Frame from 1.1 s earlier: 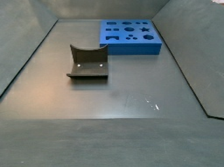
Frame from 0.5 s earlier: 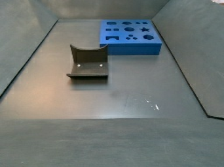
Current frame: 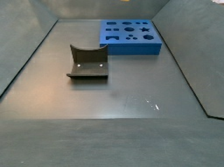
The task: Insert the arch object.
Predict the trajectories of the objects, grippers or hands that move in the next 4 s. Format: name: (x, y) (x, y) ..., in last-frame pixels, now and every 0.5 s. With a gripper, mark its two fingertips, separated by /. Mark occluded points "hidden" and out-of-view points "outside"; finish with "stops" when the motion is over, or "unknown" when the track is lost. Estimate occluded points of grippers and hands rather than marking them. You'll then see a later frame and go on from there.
orange arch peg: (125, 0) (127, 3) (121, 6) (116, 10) (113, 17) (112, 23) (112, 28) (111, 33) (111, 36)
robot gripper: outside outside outside outside (113, 12)/(113, 9) (113, 18)/(112, 15) (112, 25)/(112, 22) (111, 30)/(111, 27) (111, 33)/(111, 30)

